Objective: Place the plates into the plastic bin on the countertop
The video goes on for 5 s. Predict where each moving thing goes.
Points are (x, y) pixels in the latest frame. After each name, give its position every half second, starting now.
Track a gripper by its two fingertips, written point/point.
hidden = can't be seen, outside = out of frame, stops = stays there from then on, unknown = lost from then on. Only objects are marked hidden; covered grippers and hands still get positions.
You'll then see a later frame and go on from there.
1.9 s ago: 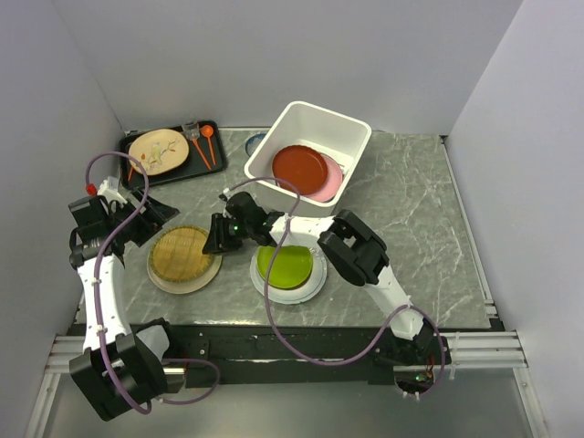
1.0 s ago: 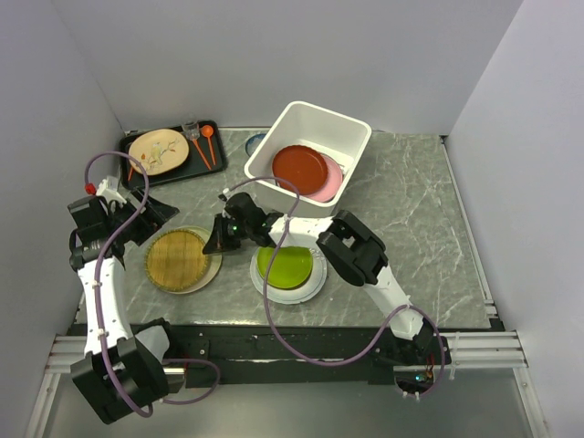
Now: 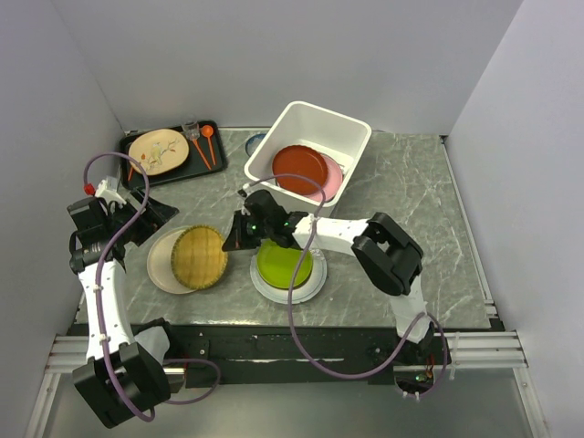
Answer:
woven bamboo plate: (200, 257) (203, 248) (220, 254) (229, 244) (253, 238) (275, 221) (285, 192) (294, 163) (305, 146) (305, 143) (305, 155)
robot's left gripper: (159, 225)/(176, 209) (159, 225)/(176, 209) (159, 224)/(176, 209) (163, 221)/(181, 207) (184, 220)/(204, 208) (200, 219)/(221, 208) (198, 220)/(218, 208) (199, 220)/(220, 209) (205, 221)/(225, 211) stops
robot's right gripper: (225, 248)/(225, 248) (230, 239)/(230, 239) (245, 246)/(245, 246) (256, 237)/(256, 237) (280, 235)/(280, 235) (303, 222)/(303, 222) (313, 200)/(313, 200) (321, 164)/(321, 164) (332, 151)/(332, 151) (331, 149)/(331, 149) (330, 156)/(330, 156)

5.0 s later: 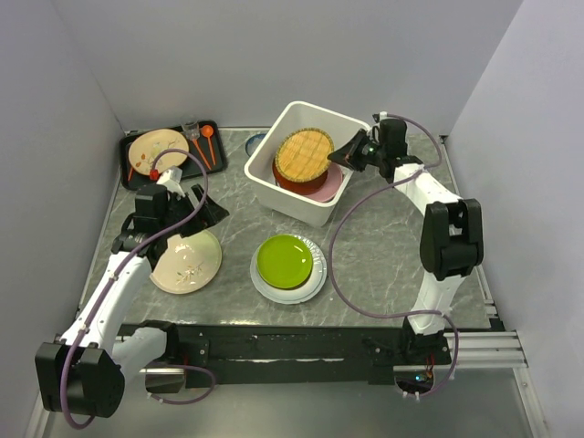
woven bamboo plate: (305, 155) (304, 157) (301, 164) (302, 171) (310, 176) stops
robot's left gripper: (206, 222)/(227, 212) (207, 222)/(228, 212) (206, 222)/(227, 212) (205, 221)/(226, 212) (206, 221)/(227, 212) (200, 225)/(223, 215) (181, 224)/(209, 212) (168, 223)/(192, 208) stops
robot's right gripper: (330, 157)/(330, 157) (328, 159)/(328, 159) (323, 158)/(325, 160) (316, 153)/(328, 160) (326, 138)/(343, 145) (290, 160)/(308, 164) (253, 218)/(272, 217) (224, 236)/(241, 234) (218, 251)/(233, 249) (214, 258)/(226, 256) (215, 253)/(215, 253)

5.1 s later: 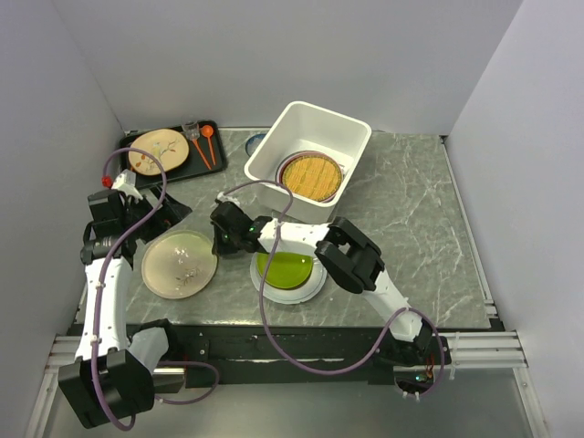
cream and green twig-pattern plate: (180, 265) (200, 262) (221, 259) (237, 257) (243, 257) (242, 259) (237, 262) (233, 265) (233, 267) (237, 268) (243, 265)
robot's left gripper: (167, 224)/(189, 209) (182, 232)/(203, 217) (202, 248)/(214, 236) (207, 249)/(207, 249) (217, 255)/(217, 254) (218, 252)/(218, 252) (218, 251)/(218, 251) (218, 250)/(218, 250) (218, 251)/(218, 251) (202, 222)/(208, 217) (196, 229)/(217, 214)
robot's right gripper: (216, 252)/(216, 252) (237, 248)/(237, 248) (252, 241)/(252, 241) (268, 240)/(268, 240) (277, 241)/(277, 241) (267, 246)/(278, 245) (262, 253)/(272, 253) (264, 261)/(265, 261) (264, 261)/(264, 261) (265, 260)/(266, 260) (274, 256)/(276, 256)

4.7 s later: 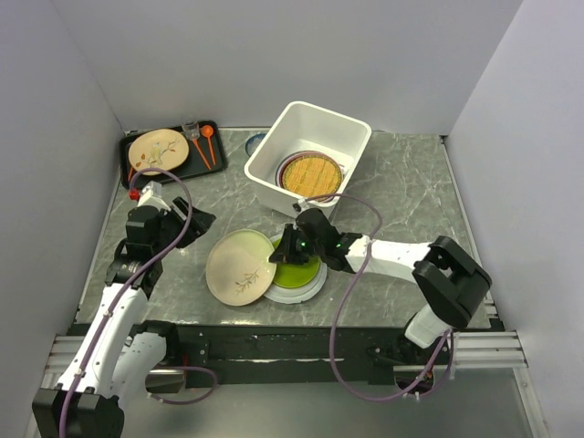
cream and green twig-pattern plate: (241, 267) (245, 264) (250, 257) (271, 234) (287, 226) (292, 200) (294, 182) (298, 166) (302, 158) (306, 151) (309, 152)
robot's left gripper: (198, 226)/(214, 216) (194, 227)/(216, 213) (189, 229)/(211, 213) (190, 235)/(212, 219) (197, 232)/(218, 216) (198, 231)/(219, 216) (201, 235)/(222, 220) (205, 235)/(226, 220) (205, 240)/(226, 225) stops
robot's right gripper: (271, 258)/(272, 258) (275, 255)/(276, 255) (281, 248)/(282, 248) (306, 230)/(307, 231) (325, 227)/(326, 227) (325, 202)/(326, 203) (325, 185)/(326, 186) (331, 170)/(332, 171) (334, 153)/(334, 153) (337, 158)/(338, 158) (338, 157)/(339, 157)

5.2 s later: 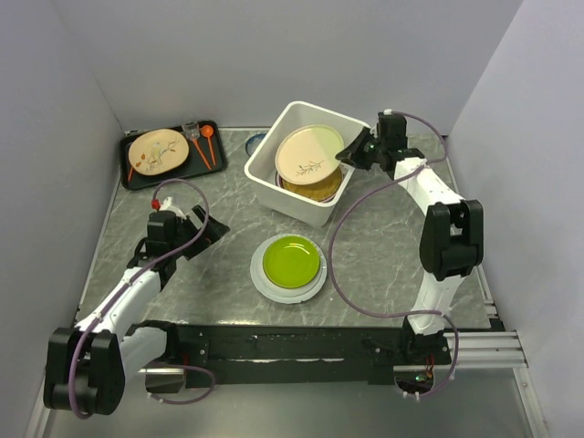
cream and green twig-pattern plate: (309, 155) (304, 159) (303, 165) (301, 172) stops
robot's left gripper: (207, 242)/(227, 228) (206, 241)/(226, 227) (207, 243)/(228, 229) (209, 243)/(229, 229) (222, 242)/(243, 233) (243, 244)/(264, 239) (246, 243)/(269, 239) (244, 241)/(267, 236) stops
robot's right gripper: (337, 157)/(338, 158) (333, 159)/(333, 160) (333, 161)/(338, 165) (334, 160)/(343, 166) (338, 159)/(347, 165) (335, 201)/(346, 205) (323, 228)/(331, 230) (314, 244)/(321, 245) (314, 246)/(320, 247) (316, 252)/(317, 252) (317, 251)/(317, 251)

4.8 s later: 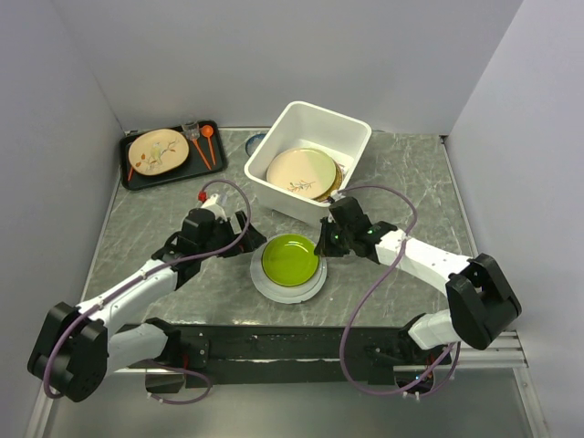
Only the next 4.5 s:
lime green plate: (291, 260) (296, 252) (302, 248) (305, 247) (306, 246) (306, 245) (306, 247) (313, 245) (311, 249) (304, 237)
robot's left gripper: (242, 244)/(265, 238) (244, 241)/(267, 237) (262, 242)/(280, 241) (282, 248)/(287, 248) (281, 243)/(282, 243) (282, 240)/(282, 240) (257, 234)/(279, 233) (227, 234)/(254, 226) (226, 236)/(254, 227) (220, 238)/(249, 229)
robot's right gripper: (316, 252)/(316, 252) (318, 241)/(318, 241) (329, 241)/(329, 241) (333, 240)/(333, 240) (322, 239)/(333, 240) (324, 241)/(324, 241) (322, 243)/(323, 243) (330, 242)/(331, 242) (328, 246)/(329, 246) (320, 233)/(321, 233)

